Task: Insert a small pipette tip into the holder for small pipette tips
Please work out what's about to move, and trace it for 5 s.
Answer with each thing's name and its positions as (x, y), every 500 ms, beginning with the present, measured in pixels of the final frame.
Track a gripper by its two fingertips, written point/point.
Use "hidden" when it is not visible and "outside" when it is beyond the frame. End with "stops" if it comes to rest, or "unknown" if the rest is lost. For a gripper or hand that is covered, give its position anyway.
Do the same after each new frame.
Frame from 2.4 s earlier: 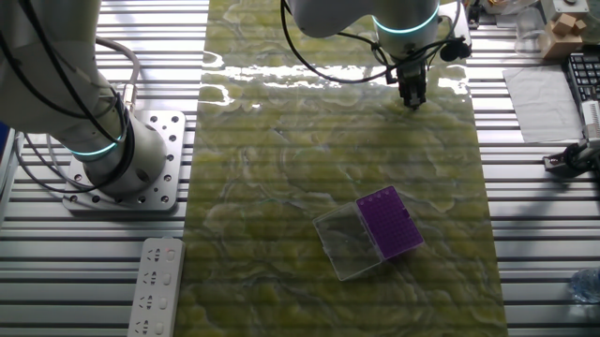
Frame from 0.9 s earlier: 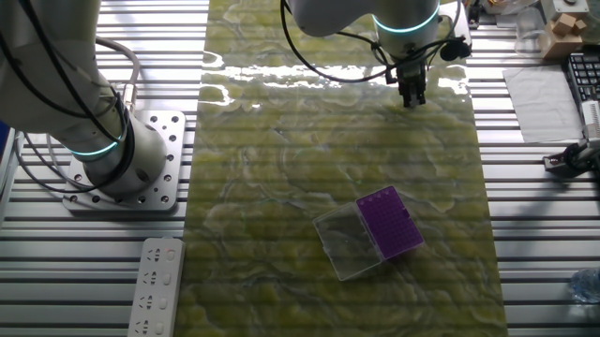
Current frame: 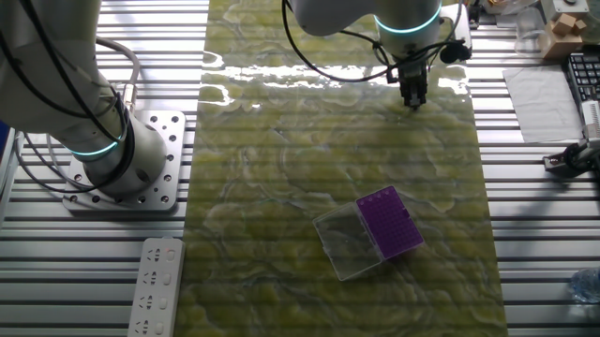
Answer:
small clear pipette tip: (416, 110) (416, 110) (416, 110) (416, 110) (416, 109) (416, 107) (417, 107) (419, 106) (423, 105) (424, 114) (425, 123)
gripper: (415, 97)/(416, 105) (420, 97)/(420, 105) (420, 95)/(420, 103) (419, 95)/(419, 103) (419, 95)/(419, 103) (419, 97)/(419, 101) (419, 99)/(419, 100) (419, 99)/(419, 100) (420, 101)/(420, 102) (423, 110)/(423, 111) (427, 120)/(428, 121)

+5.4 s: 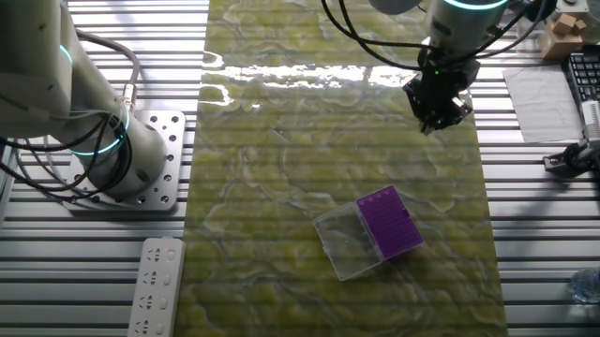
small clear pipette tip: (427, 130) (425, 139) (423, 142) (423, 142) (424, 142) (424, 142) (421, 147) (405, 167) (396, 177) stops
gripper: (425, 130)/(426, 131) (423, 141)/(424, 141) (421, 147)/(423, 147) (421, 148)/(422, 148) (422, 147)/(424, 148) (422, 148)/(423, 148) (417, 156)/(418, 157) (400, 176)/(401, 176) (390, 185)/(391, 186) (394, 185)/(395, 185) (395, 184)/(396, 184)

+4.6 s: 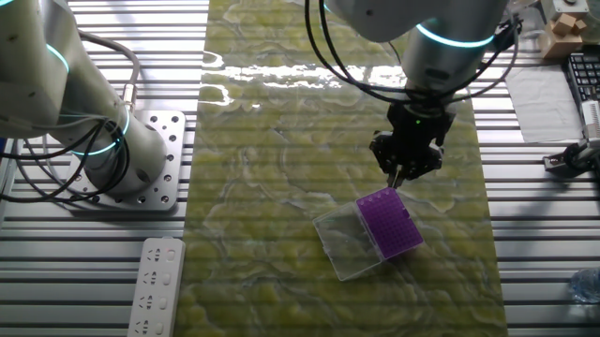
small clear pipette tip: (396, 179) (396, 179) (396, 179) (395, 180) (401, 201) (426, 275) stops
gripper: (393, 185)/(394, 185) (395, 184)/(395, 184) (395, 184)/(396, 184) (394, 184)/(395, 185) (393, 190)/(393, 190) (390, 197)/(390, 197) (389, 203)/(389, 203) (391, 214)/(391, 214) (408, 234)/(408, 234) (413, 240)/(413, 240) (413, 239)/(413, 239)

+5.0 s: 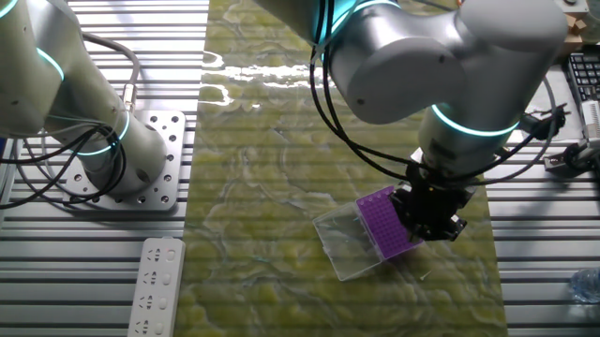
gripper: (413, 239)/(413, 239) (413, 239)/(413, 239) (413, 244)/(413, 244) (416, 260)/(419, 263) (411, 270)/(420, 277) (412, 270)/(421, 277) (416, 273)/(417, 274) (416, 273)/(416, 273) (415, 272)/(418, 274) (415, 280)/(424, 287) (418, 279)/(426, 286)

